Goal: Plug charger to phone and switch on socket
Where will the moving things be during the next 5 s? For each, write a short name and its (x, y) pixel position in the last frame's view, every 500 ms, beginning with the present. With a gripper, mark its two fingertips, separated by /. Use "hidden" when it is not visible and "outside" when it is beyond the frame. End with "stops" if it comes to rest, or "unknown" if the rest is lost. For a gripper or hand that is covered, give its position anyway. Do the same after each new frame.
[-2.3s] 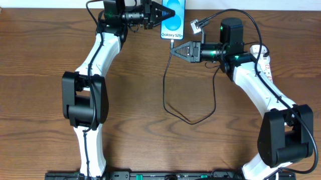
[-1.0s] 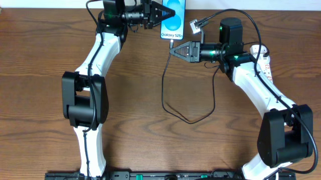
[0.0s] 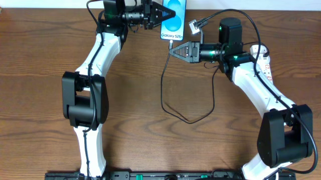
blue Galaxy smartphone: (173, 19) (173, 19) (173, 19) (173, 19) (172, 18) (172, 18) (172, 17) (172, 18) (170, 18) (154, 25) (142, 35)
black charger cable: (191, 91) (191, 91) (191, 91) (191, 91) (191, 91) (191, 91) (191, 91) (190, 99) (190, 102) stops
robot's left gripper: (174, 13)/(174, 13) (174, 13)/(174, 13) (174, 13)/(174, 13) (174, 13)/(174, 12) (174, 13)/(174, 12) (173, 12)/(174, 12) (173, 12)/(173, 12) (173, 12)/(173, 12) (172, 12)/(172, 11) (150, 26)/(151, 25) (140, 35)/(140, 35)
robot's right gripper: (170, 52)/(170, 52) (170, 52)/(170, 52) (170, 52)/(170, 52) (170, 51)/(170, 51) (171, 51)/(171, 51) (170, 50)/(170, 50) (171, 48)/(171, 48) (171, 45)/(173, 45) (173, 43)/(177, 45) (176, 48)/(185, 53) (174, 33)/(190, 35)

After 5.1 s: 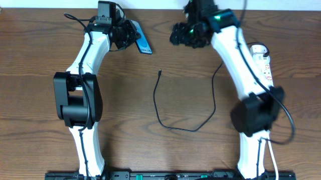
blue Galaxy smartphone: (140, 37) (134, 42) (132, 43) (132, 43) (132, 44) (132, 44) (132, 44) (138, 31) (151, 13) (155, 11) (156, 11)
black charger cable: (190, 102) (190, 102) (190, 102) (190, 102) (190, 102) (190, 102) (190, 102) (190, 102) (190, 93) (188, 88) (187, 84)
robot's left gripper: (139, 36)/(139, 35) (131, 41)/(132, 41) (131, 41)/(132, 41) (131, 41)/(132, 41) (131, 42)/(132, 42) (131, 42)/(132, 42) (131, 42)/(132, 42) (137, 32)/(138, 32) (152, 1)/(152, 0) outside outside
robot's right gripper: (171, 40)/(187, 42) (157, 64)/(166, 64) (157, 67)/(166, 69) (157, 71)/(165, 73) (158, 74)/(164, 75) (159, 75)/(164, 76) (160, 75)/(163, 76) (159, 75)/(159, 75) (161, 57)/(161, 57) (160, 52)/(160, 52) (161, 45)/(161, 45)

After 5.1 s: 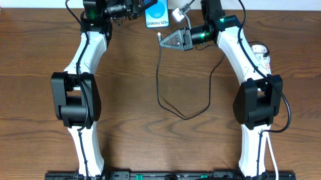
robot's right gripper: (161, 44)/(161, 44) (160, 41)/(160, 41) stops

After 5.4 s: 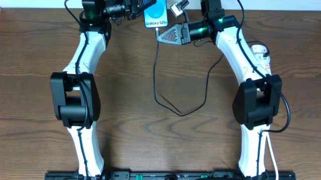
robot's right gripper: (158, 40)/(158, 40) (158, 40)/(158, 40) (158, 39)/(158, 39) (158, 39)/(158, 39) (158, 39)/(158, 39) (158, 39)/(158, 39) (158, 38)/(158, 38) (157, 36)/(157, 36) (157, 35)/(157, 35) (157, 34)/(157, 34) (156, 32)/(156, 32)

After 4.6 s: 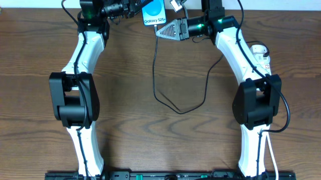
blue Galaxy smartphone: (153, 10) (153, 9) (152, 9) (151, 9) (150, 9) (150, 10) (149, 10) (149, 10) (149, 10) (153, 13) (156, 16)
robot's left gripper: outside outside outside outside outside (149, 1)/(149, 0) (148, 1)/(148, 0) (148, 2)/(148, 1) (148, 4)/(148, 3) (153, 9)/(153, 9) (157, 12)/(157, 12)
robot's right gripper: (157, 34)/(157, 34) (156, 32)/(156, 32) (156, 31)/(156, 31) (156, 30)/(156, 30) (156, 30)/(156, 30) (156, 29)/(156, 29) (156, 28)/(156, 28) (156, 28)/(156, 28) (156, 29)/(156, 29) (156, 27)/(157, 27) (157, 25)/(161, 25)

